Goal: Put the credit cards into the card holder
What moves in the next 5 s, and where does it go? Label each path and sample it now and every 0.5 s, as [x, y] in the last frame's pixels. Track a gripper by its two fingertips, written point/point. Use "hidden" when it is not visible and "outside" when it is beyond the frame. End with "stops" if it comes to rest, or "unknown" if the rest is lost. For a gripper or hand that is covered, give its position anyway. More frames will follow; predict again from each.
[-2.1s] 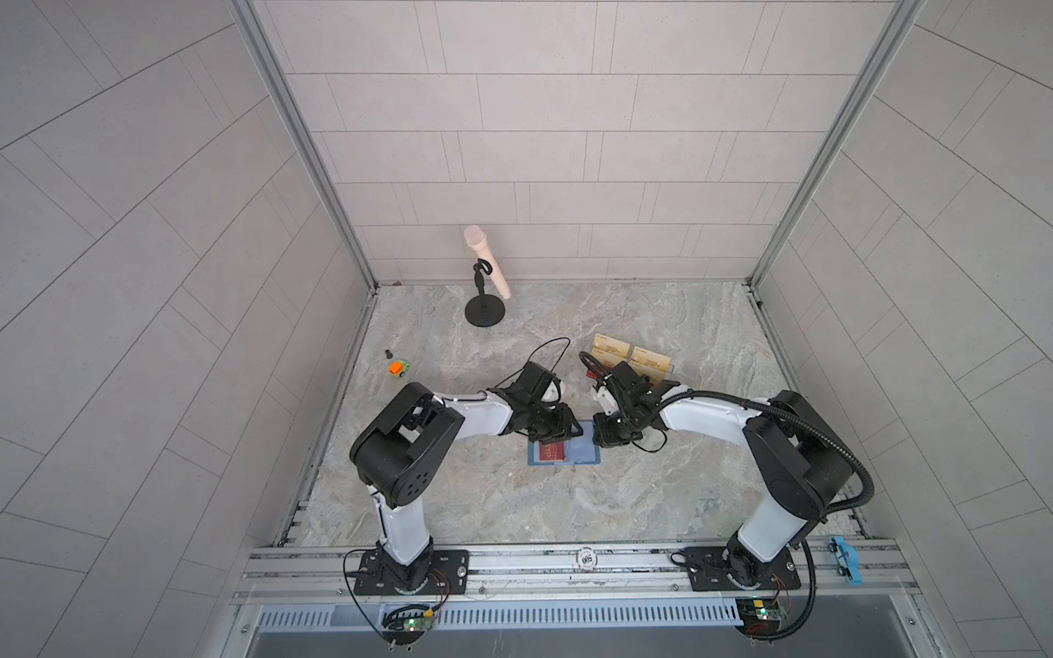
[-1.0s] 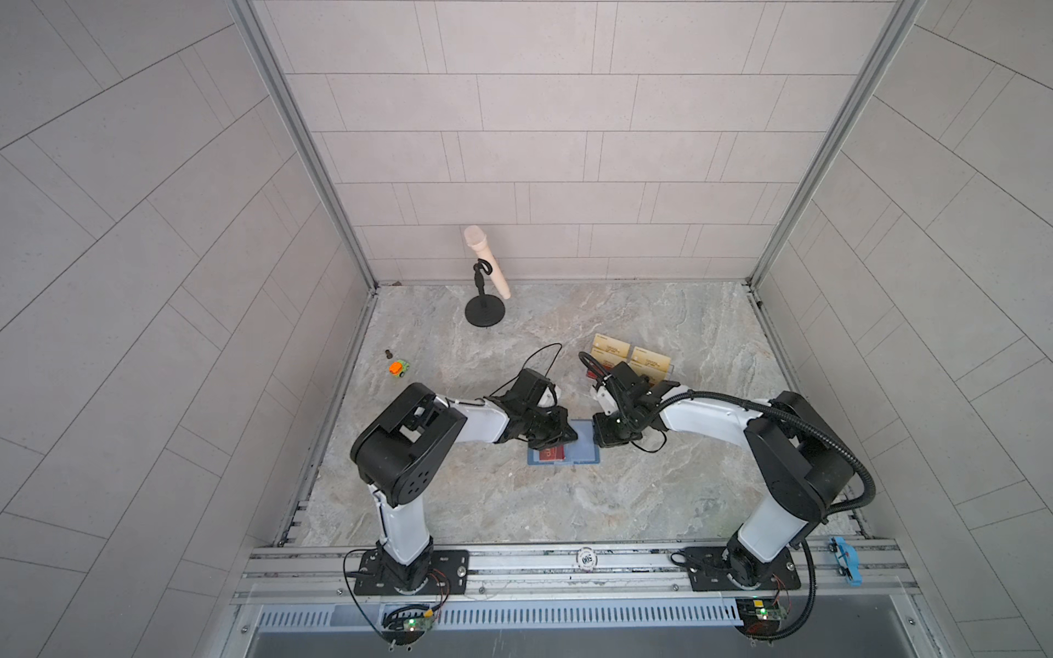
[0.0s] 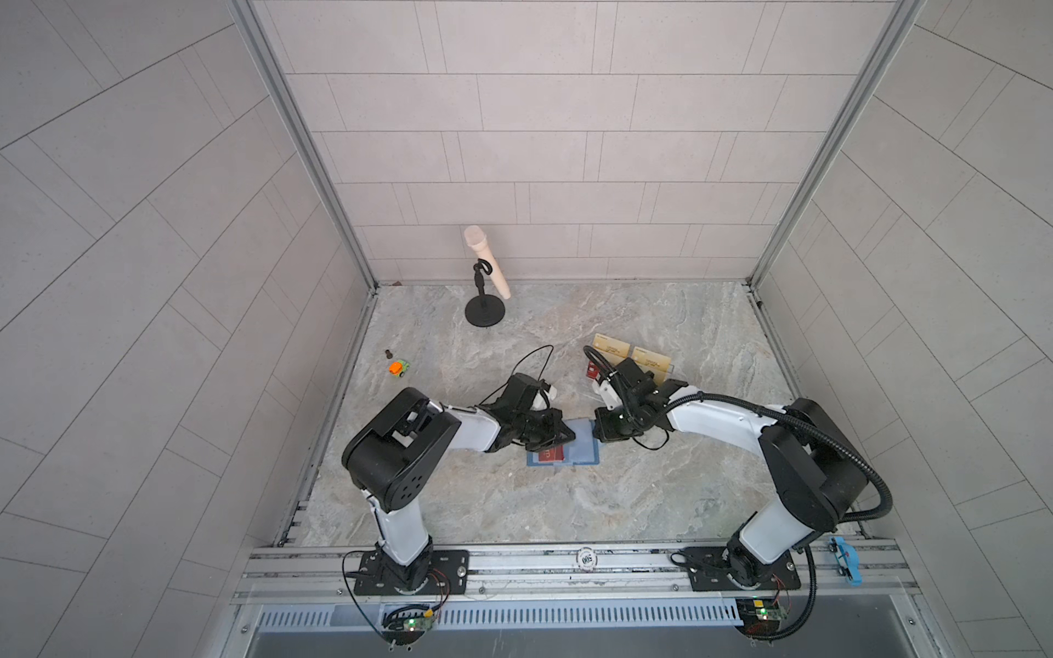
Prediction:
left gripper: [576, 436]/[573, 441] [575, 436]/[570, 441] [575, 435]/[570, 441] [575, 433]/[567, 441] [552, 425]/[545, 434] [541, 427]/[535, 436] [534, 432]/[529, 441] [528, 437]/[523, 445] [541, 435]/[536, 443] [553, 428]/[547, 436] [549, 422]/[543, 432]
right gripper: [592, 433]/[597, 439] [591, 434]/[596, 441] [587, 437]/[592, 444] [582, 438]/[587, 446] [576, 438]/[581, 446] [565, 436]/[570, 444] [553, 435]/[558, 441] [542, 433]/[547, 438] [572, 407]/[577, 413] [612, 388]/[621, 396] [620, 391]/[631, 400]

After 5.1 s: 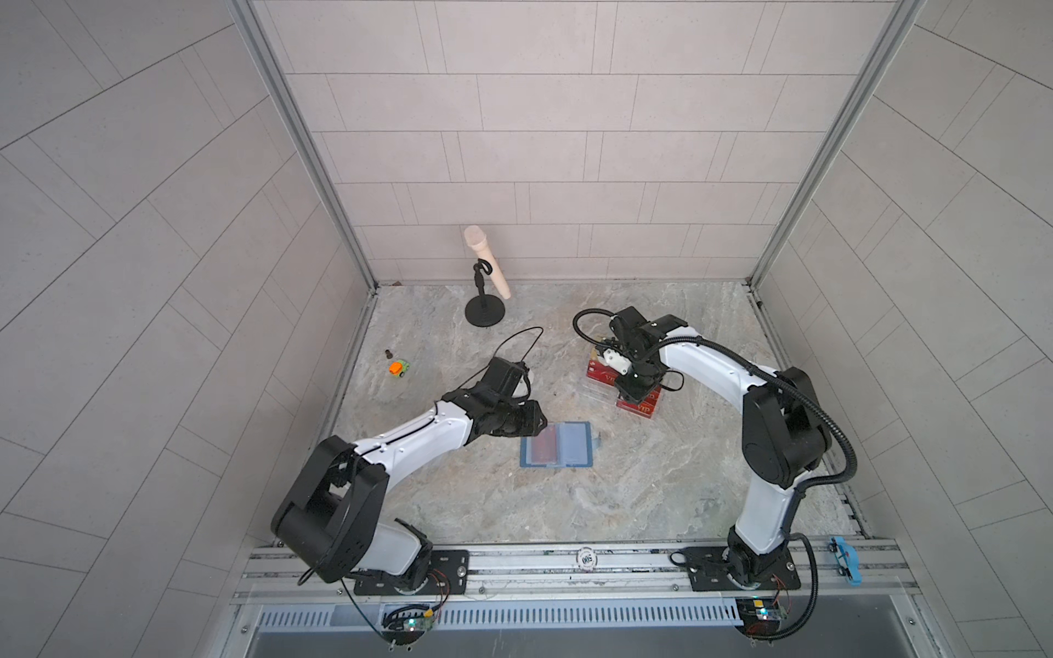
red credit card: [637, 403] [637, 403] [637, 403] [637, 402] [637, 400] [637, 401] [637, 401] [637, 396] [610, 387] [574, 416] [567, 417]
left gripper: [548, 421]/[541, 431] [548, 421]/[541, 431] [546, 422]/[539, 432] [545, 423]/[538, 433] [544, 423]/[538, 433] [543, 425]/[537, 435] [544, 424]/[537, 433] [545, 423]/[538, 431] [533, 428]/[528, 438] [525, 434]/[522, 444] [531, 439]/[527, 449]
right gripper: [620, 392]/[632, 401] [619, 390]/[630, 400] [615, 394]/[630, 406] [614, 396]/[629, 408] [616, 397]/[629, 406] [616, 398]/[630, 407] [617, 398]/[630, 408] [620, 395]/[632, 403] [612, 383]/[619, 392] [576, 406]/[579, 413] [568, 408]/[572, 415]

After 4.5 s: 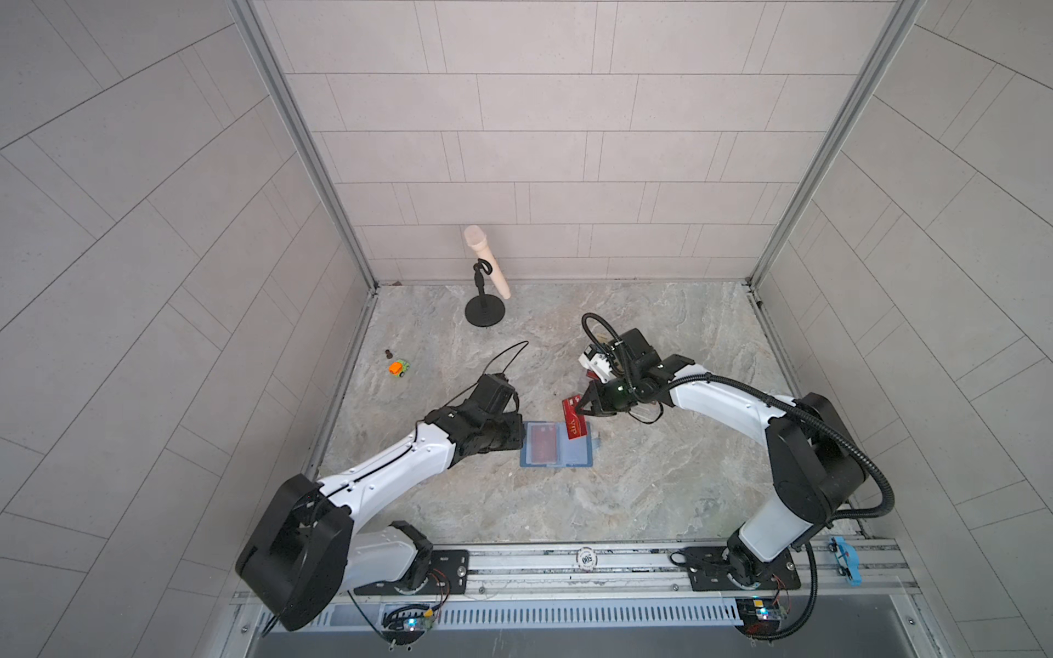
red credit card: [574, 416] [567, 417] [562, 422] [566, 429] [567, 429] [565, 431] [563, 433] [563, 435] stops
right gripper: [576, 406]/[579, 413] [568, 408]/[572, 415] [564, 414]/[567, 419] [569, 421]/[573, 426] [569, 421]/[573, 426] [568, 422]/[571, 427] [566, 424]/[569, 429] [566, 426]/[569, 431] stops

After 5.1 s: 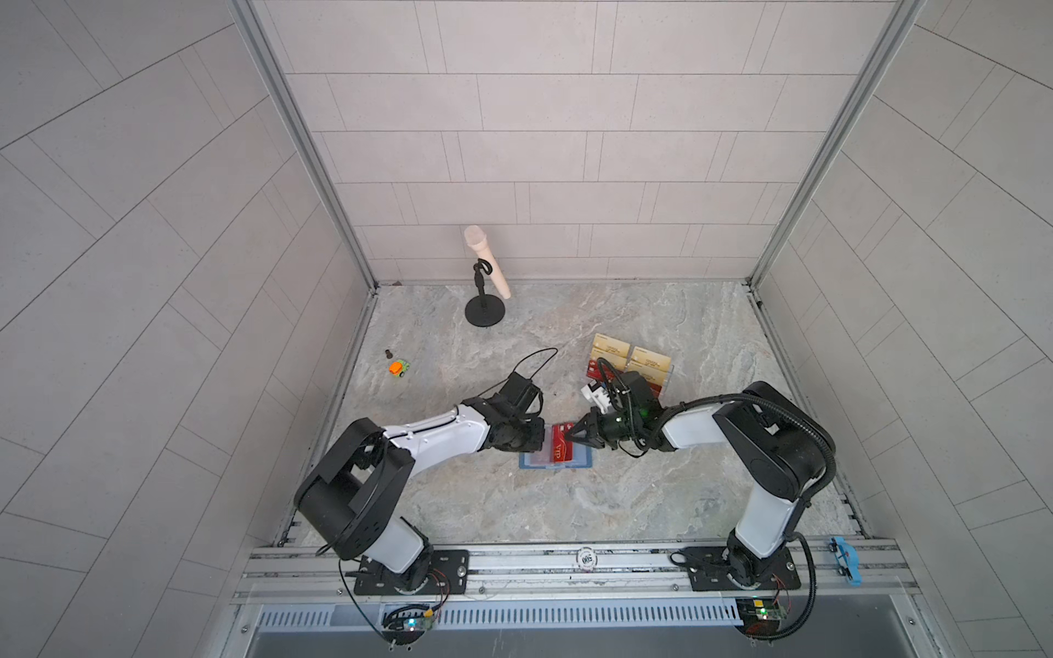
left gripper: [545, 439]/[540, 449] [545, 439]/[540, 449] [544, 439]/[539, 450] [543, 439]/[538, 450] [543, 439]/[538, 451] [543, 441]/[538, 451] [541, 442]/[536, 452] [533, 437]/[528, 447] [528, 441]/[523, 451] stops
right gripper: [563, 433]/[566, 438] [564, 436]/[568, 441] [565, 438]/[568, 443] [566, 439]/[569, 444] [564, 441]/[569, 446] [556, 444]/[561, 451] [555, 443]/[560, 451] [557, 432]/[562, 452] [551, 434]/[554, 451] [542, 440]/[544, 449] [535, 443]/[538, 451]

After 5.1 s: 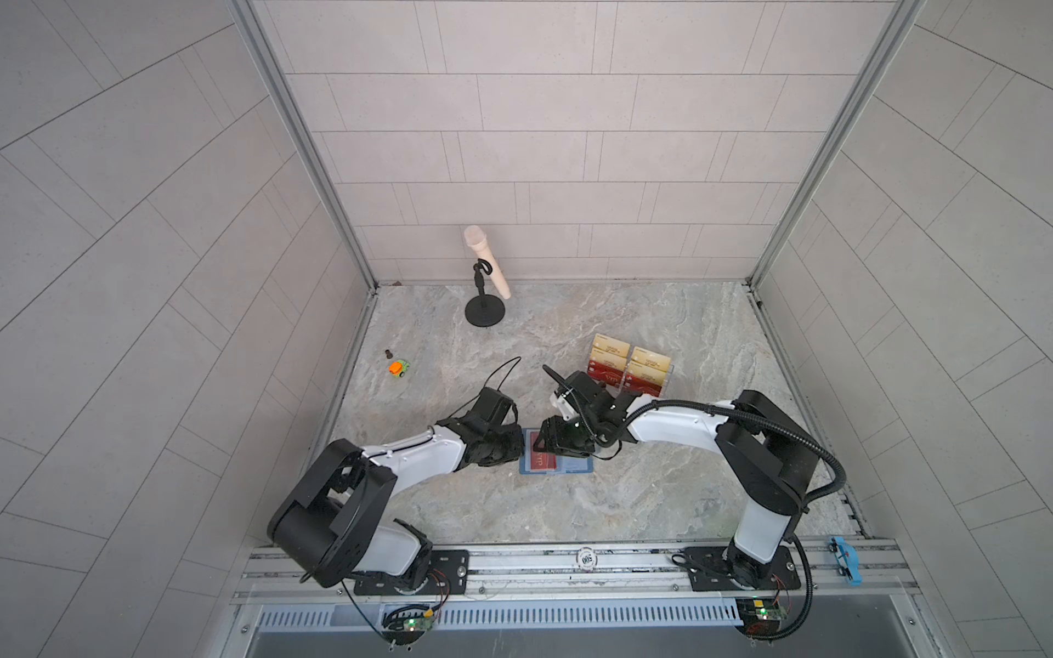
left gripper: [525, 447]/[520, 457] [535, 444]/[529, 454] [564, 434]/[556, 443] [573, 438]/[564, 444] [576, 439]/[568, 446] [575, 439]/[568, 446] [577, 439]/[568, 446] [577, 440]/[569, 446] [575, 441]/[569, 446] stops
right gripper: [533, 444]/[536, 451] [549, 444]/[553, 450] [577, 443]/[581, 449] stops

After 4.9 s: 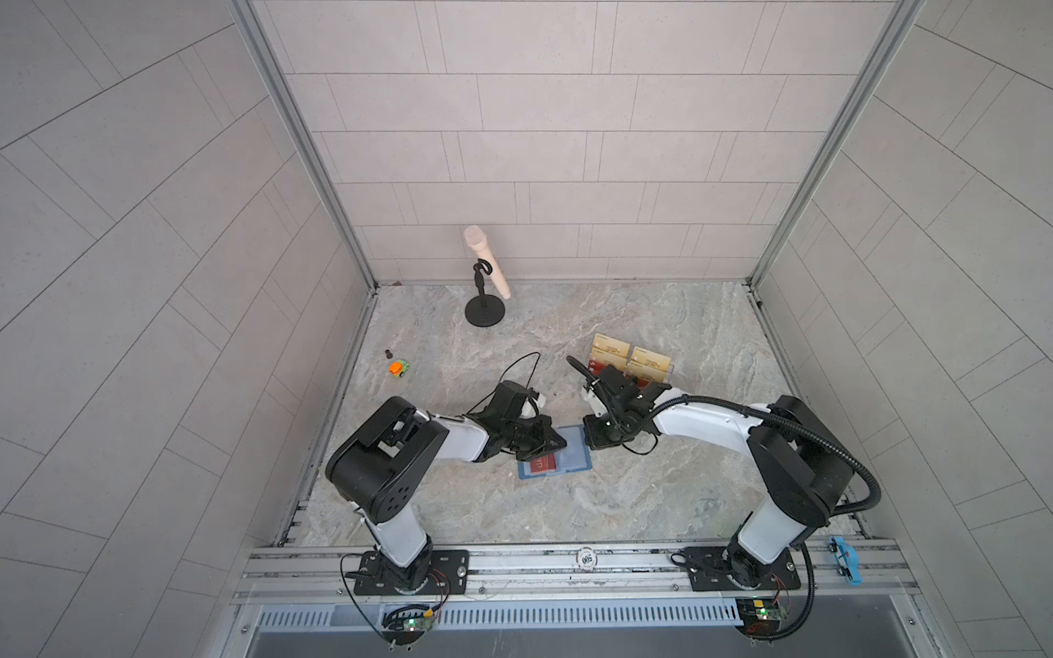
left gripper: [568, 443]/[564, 447] [564, 444]/[561, 449] [564, 444]/[561, 449] [563, 444]/[559, 449] [563, 443]/[559, 447] [563, 442]/[558, 448] [565, 440]/[552, 450] [563, 440]/[549, 451] [561, 439]/[546, 451] [556, 433]/[541, 444] [531, 423]/[518, 434]
right gripper: [584, 441]/[589, 447] [579, 441]/[584, 447] [576, 447]/[581, 454] [577, 449]/[582, 456] [577, 449]/[582, 456] [575, 448]/[580, 455] [571, 445]/[576, 452] [568, 443]/[573, 450] [568, 444]/[573, 451] [566, 444]/[571, 451] [546, 441]/[551, 447]

